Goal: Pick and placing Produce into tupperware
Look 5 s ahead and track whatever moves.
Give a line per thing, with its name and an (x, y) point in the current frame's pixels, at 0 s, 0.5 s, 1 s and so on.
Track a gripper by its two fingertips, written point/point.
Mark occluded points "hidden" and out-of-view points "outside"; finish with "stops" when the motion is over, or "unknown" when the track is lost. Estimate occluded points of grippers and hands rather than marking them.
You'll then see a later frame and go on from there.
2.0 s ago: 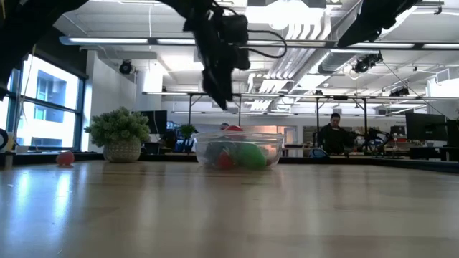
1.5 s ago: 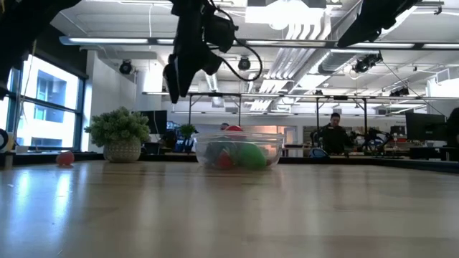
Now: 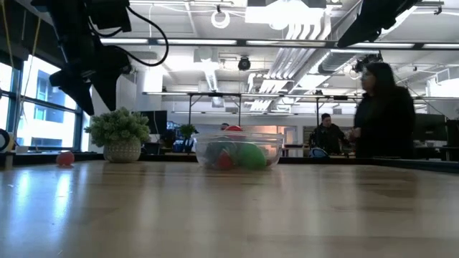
robot's left gripper: (93, 108)/(113, 102) (97, 107)/(117, 101) (102, 106)/(116, 101) (76, 109)/(101, 109) (60, 129)/(92, 133) (56, 138)/(92, 140) (52, 149)/(91, 148) (47, 153)/(87, 151) (48, 157)/(87, 157) (54, 157)/(87, 158) (63, 158)/(79, 158)

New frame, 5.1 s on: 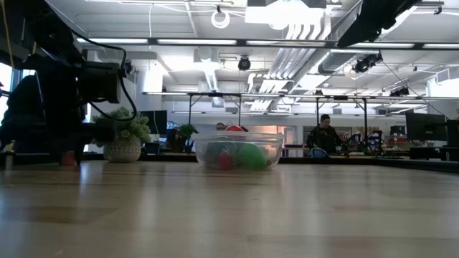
red strawberry: (68, 158) (76, 159) (83, 159) (131, 147) (151, 134) (179, 104) (216, 63) (223, 89) (215, 126) (210, 141) (209, 144)
robot's left gripper: (64, 159)/(78, 158) (65, 159)/(79, 159) (81, 158)/(93, 158) (139, 143)/(146, 142) (159, 134)/(160, 133) (190, 95)/(190, 90) (224, 21)/(224, 13) (236, 91)/(238, 87) (220, 116)/(222, 116) (215, 129)/(217, 130) (216, 130)/(218, 131)

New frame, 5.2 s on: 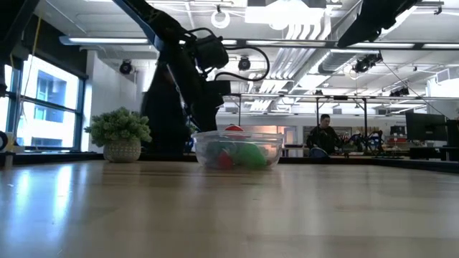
robot's left gripper: (216, 131)/(218, 131) (216, 131)/(219, 131) (212, 125)/(217, 124) (216, 93)/(220, 85) (203, 53)/(204, 47) (198, 44)/(198, 44) (180, 29)/(180, 29) (153, 29)/(153, 29) (132, 35)/(132, 35) (114, 25)/(114, 25) (115, 22)/(115, 22)
robot's right gripper: (339, 45)/(338, 47) (339, 45)/(338, 47) (339, 45)/(338, 47) (339, 45)/(338, 47) (339, 45)/(338, 47) (339, 45)/(338, 47) (339, 44)/(338, 47) (339, 45)/(338, 47) (338, 44)/(336, 45) (334, 38)/(333, 41) (325, 27)/(326, 31)

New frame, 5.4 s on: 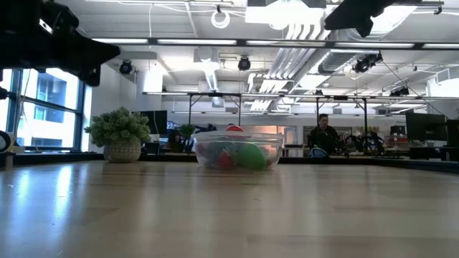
robot's right gripper: (326, 24)/(325, 28) outside outside (353, 6)/(353, 6) (346, 41)/(346, 41) (344, 73)/(344, 73) (346, 95)/(346, 95) stops

